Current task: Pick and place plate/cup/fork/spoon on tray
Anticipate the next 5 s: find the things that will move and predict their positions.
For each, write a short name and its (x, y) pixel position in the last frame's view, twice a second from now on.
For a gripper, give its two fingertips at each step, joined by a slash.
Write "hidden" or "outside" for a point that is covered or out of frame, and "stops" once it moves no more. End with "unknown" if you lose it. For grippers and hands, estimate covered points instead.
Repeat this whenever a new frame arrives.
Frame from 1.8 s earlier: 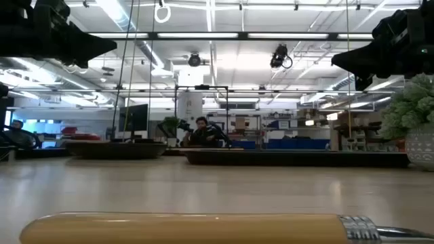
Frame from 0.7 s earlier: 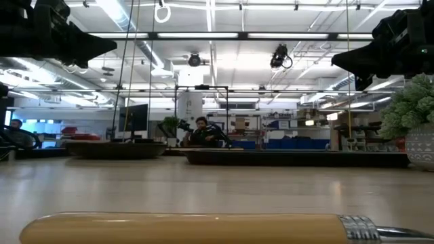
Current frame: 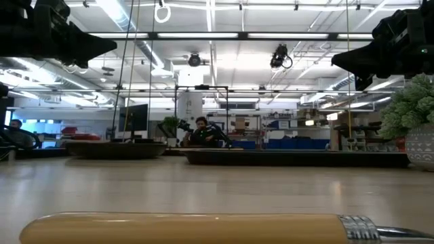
robot's right gripper: (333, 58)/(332, 60) (333, 58)/(332, 60) (333, 58)/(332, 60) (333, 59)/(332, 60) (333, 58)/(332, 60) (334, 49)/(332, 51) (336, 43)/(334, 46) (353, 23)/(350, 27) (339, 31)/(339, 31) (330, 32)/(330, 32) (321, 30)/(320, 30)

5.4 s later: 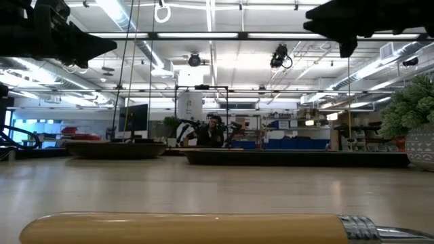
dark baking tray: (298, 158) (298, 158) (298, 158) (298, 158) (298, 158) (293, 152) (280, 139) (267, 125) (240, 126) (210, 131) (201, 146)
dark round plate: (115, 150) (115, 150) (115, 150) (115, 150) (115, 150) (114, 150) (112, 150) (110, 150) (109, 150) stops
robot's right gripper: (304, 18)/(302, 27) (270, 55)/(275, 62) (257, 94)/(263, 98) (272, 131)/(269, 131) (288, 167)/(285, 161) (284, 166)/(284, 164) (244, 128)/(244, 128) (224, 106)/(225, 108) (169, 101)/(172, 105) (155, 111)/(160, 115) (164, 125)/(170, 131)

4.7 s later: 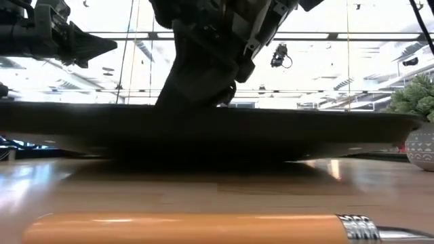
dark baking tray: (198, 134) (203, 154) (206, 167) stops
robot's right gripper: (157, 121)/(162, 125) (197, 135)/(199, 141) (259, 87)/(252, 92) (313, 80)/(310, 87) (319, 80)/(315, 87) (310, 81)/(307, 87) (304, 84)/(305, 90) (325, 87)/(319, 96) (365, 98)/(345, 98) (416, 80)/(376, 81) outside/(403, 72)

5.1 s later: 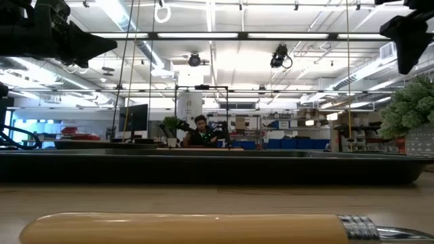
dark baking tray: (206, 167) (206, 167) (206, 167) (206, 167) (206, 167) (206, 167) (206, 167) (206, 167) (206, 167) (214, 167) (216, 167)
green plant in patterned pot: (424, 122) (424, 122) (424, 122) (424, 122) (423, 122) (414, 110) (381, 80) (347, 100) (313, 120) (308, 122) (301, 125)
robot's right gripper: outside/(407, 74) outside/(432, 84) outside/(423, 73) outside outside outside (390, 67)/(387, 68) (318, 87)/(317, 88) (318, 116)/(317, 115) (320, 105)/(319, 105) (306, 110)/(306, 109)

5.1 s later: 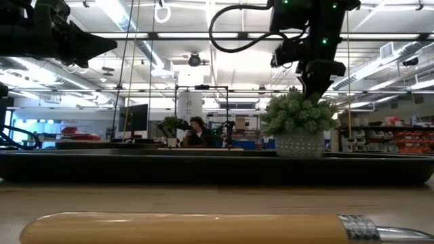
robot's left gripper: (117, 45)/(117, 44) (117, 45)/(117, 44) (117, 45)/(117, 44) (117, 45)/(117, 44) (117, 45)/(117, 44) (117, 45)/(117, 44) (117, 45)/(117, 44) (117, 45)/(117, 44) (115, 24)/(114, 23) (133, 94)/(133, 93) (95, 129)/(97, 133)
robot's right gripper: (306, 110)/(305, 110) (302, 110)/(302, 108) (301, 84)/(301, 84) (326, 37)/(321, 41) (368, 21)/(350, 35) (392, 2)/(360, 30) outside outside/(244, 12) outside/(230, 0) (230, 29)/(226, 35) (233, 36)/(229, 43)

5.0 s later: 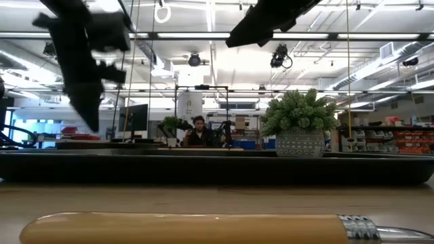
dark round plate: (106, 150) (106, 150) (112, 133) (118, 115) (167, 101) (200, 89) (214, 126) (217, 143) (218, 148) stops
robot's left gripper: (95, 129)/(97, 133) (102, 144)/(106, 156) (103, 156)/(104, 162) (109, 127)/(109, 127) (166, 89)/(166, 89) (176, 83)/(176, 83) (192, 145)/(191, 146) (206, 145)/(205, 149) (224, 128)/(220, 135) (201, 56)/(195, 56) outside
robot's right gripper: (233, 36)/(229, 43) (235, 39)/(231, 45) (240, 45)/(236, 52) (242, 45)/(238, 52) (262, 32)/(256, 40) outside outside outside outside outside outside

